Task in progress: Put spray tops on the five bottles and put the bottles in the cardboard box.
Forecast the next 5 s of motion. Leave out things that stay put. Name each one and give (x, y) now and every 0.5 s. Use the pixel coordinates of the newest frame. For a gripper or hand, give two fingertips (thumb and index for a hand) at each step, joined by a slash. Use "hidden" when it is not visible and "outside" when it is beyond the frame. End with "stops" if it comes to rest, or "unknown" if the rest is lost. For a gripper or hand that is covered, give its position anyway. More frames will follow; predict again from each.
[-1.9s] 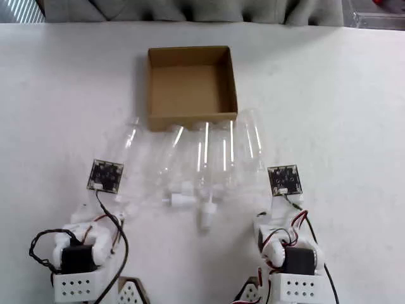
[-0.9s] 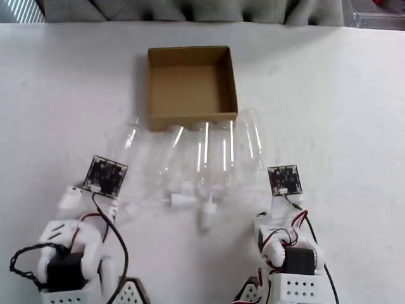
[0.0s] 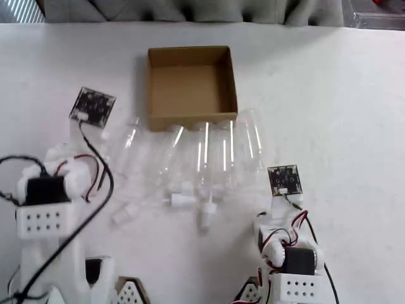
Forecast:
clear plastic bottle: (125, 149) (125, 149) (125, 149) (125, 149) (125, 149) (124, 148) (119, 147) (114, 146) (110, 151) (105, 155) (100, 154)
left gripper: (84, 149)/(92, 152) (116, 163)/(139, 179) (106, 147)/(142, 160) (104, 139)/(147, 153) (106, 136)/(149, 153) (107, 135)/(147, 150) (106, 137)/(135, 150) (101, 141)/(132, 152) (97, 148)/(129, 158) (93, 154)/(126, 162) (87, 154)/(122, 161)
right gripper: (259, 215)/(265, 213) (259, 215)/(265, 213) (259, 215)/(265, 213) (259, 215)/(265, 213) (259, 215)/(265, 213) (259, 215)/(265, 213) (259, 215)/(265, 213) (258, 215)/(265, 213) (255, 216)/(262, 213) (255, 213)/(262, 210) (263, 200)/(271, 192)

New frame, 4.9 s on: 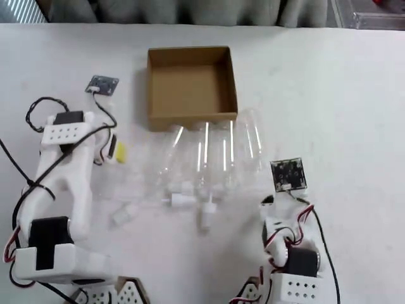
clear plastic bottle: (101, 154) (94, 152) (91, 154) (91, 151) (90, 149) (88, 147) (88, 148) (89, 148) stops
white spray top with tube: (181, 200) (181, 200) (181, 200) hidden hidden hidden hidden hidden (230, 189) (271, 196) (326, 203)
second white spray top with tube: (127, 213) (127, 213) (127, 213) (127, 213) (126, 213) (125, 216) (125, 216) (125, 217) (128, 220) stops
left gripper: (89, 155)/(123, 163) (80, 151)/(115, 156) (76, 154)/(113, 158) (76, 151)/(112, 154) (75, 148)/(112, 151) (73, 147)/(110, 150) (73, 148)/(110, 151) (73, 148)/(110, 151) (73, 148)/(110, 151) (74, 149)/(110, 152) (75, 151)/(111, 155)
right gripper: (263, 203)/(271, 196) (263, 187)/(274, 175) (237, 188)/(263, 167) (212, 206)/(231, 178) (190, 221)/(203, 188) (184, 222)/(193, 191) (181, 217)/(189, 191) (179, 207)/(184, 195) (215, 198)/(217, 188) (273, 200)/(275, 191) (328, 208)/(331, 199)

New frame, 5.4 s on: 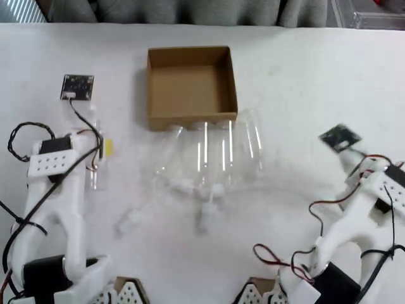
white spray top with tube: (342, 201) (340, 204) (339, 207) (337, 210) (336, 211) (334, 201) (338, 182) (338, 186) (333, 193) (328, 193) (325, 193)
right gripper: (344, 206)/(347, 198) (342, 209)/(345, 200) (341, 212)/(344, 203) (340, 215)/(342, 206) (339, 215)/(341, 207) (338, 205)/(337, 196) (337, 184)/(341, 177) (334, 185)/(342, 185) (329, 190)/(338, 194) (323, 190)/(332, 195) (320, 190)/(329, 194)

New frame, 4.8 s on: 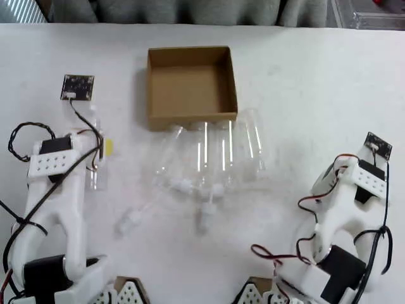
clear plastic bottle: (90, 151) (90, 151) (106, 148) (143, 130) (163, 132) (169, 141) (172, 146) (177, 154) stops
white spray top with tube: (325, 193) (325, 193) (334, 177) (354, 131) (299, 81) (285, 18) (222, 18) (207, 48) (207, 63) (202, 79) (193, 99)
left gripper: (75, 151)/(111, 155) (75, 151)/(111, 155) (90, 143)/(128, 148) (131, 113)/(169, 126) (149, 115)/(186, 129) (154, 125)/(192, 135) (157, 129)/(195, 140) (170, 134)/(203, 151) (174, 134)/(205, 154) stops
right gripper: (320, 190)/(329, 194) (321, 190)/(330, 194) (328, 177)/(339, 178) (347, 129)/(360, 129) (285, 85)/(311, 85) (268, 14)/(298, 15) (205, 21)/(234, 21) (190, 52)/(218, 50) (190, 67)/(218, 65) (186, 83)/(211, 81) (180, 103)/(203, 99)

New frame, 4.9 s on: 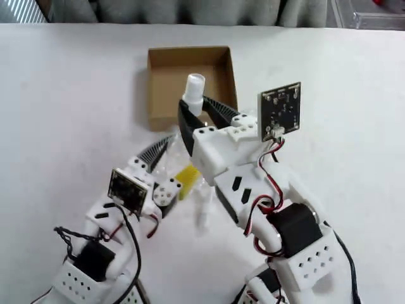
clear plastic bottle: (178, 156) (178, 157) (178, 158) (179, 158) (179, 158) (180, 160) (180, 159) (178, 155) (153, 132) (157, 98) (161, 64)
white spray top with tube: (194, 96) (189, 112) (187, 123) (187, 124) (187, 124) (189, 127) (188, 126) (182, 122) (146, 100) (151, 61) (155, 23)
left gripper: (174, 134)/(204, 156) (173, 135)/(204, 157) (174, 136)/(204, 158) (176, 137)/(204, 160) (176, 137)/(204, 160) (177, 139)/(206, 162) (177, 139)/(205, 161) (165, 137)/(202, 150) (137, 116)/(176, 124) (142, 82)/(178, 89) (146, 47)/(181, 54)
right gripper: (181, 100)/(203, 97) (177, 117)/(204, 110) (179, 121)/(203, 112) (185, 111)/(195, 107) (175, 82)/(183, 82) (184, 103)/(190, 101) (188, 101)/(196, 100) (231, 111)/(239, 109) (277, 155)/(283, 153) (283, 159)/(290, 159) (289, 163)/(296, 165)

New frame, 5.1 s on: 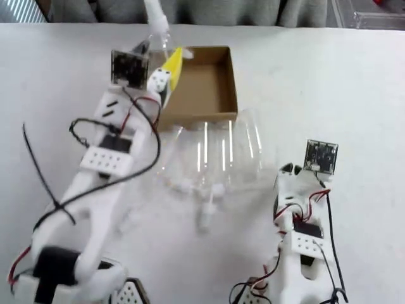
clear plastic bottle: (162, 57) (163, 53) (163, 52) (162, 56) (162, 56) (163, 57) (165, 60) (164, 63) (164, 66) (163, 69) (163, 69)
white spray top with tube: (156, 15) (158, 12) (158, 14) (156, 22) (156, 23) (157, 24) (159, 26) (158, 30) (157, 35) (156, 39) (156, 39)
left gripper: (147, 41)/(181, 47) (149, 38)/(179, 44) (150, 37)/(177, 41) (149, 40)/(177, 44) (149, 41)/(177, 44) (150, 41)/(178, 45) (151, 43)/(180, 47) (150, 46)/(181, 51) (149, 48)/(182, 55) (146, 55)/(181, 63) (140, 70)/(177, 79)
human hand: outside outside (75, 298)/(100, 269) (81, 298)/(105, 267) (82, 296)/(107, 262) (82, 295)/(118, 245) (77, 294)/(114, 246) (74, 297)/(111, 256) (70, 301)/(108, 267) (66, 303)/(105, 280) outside

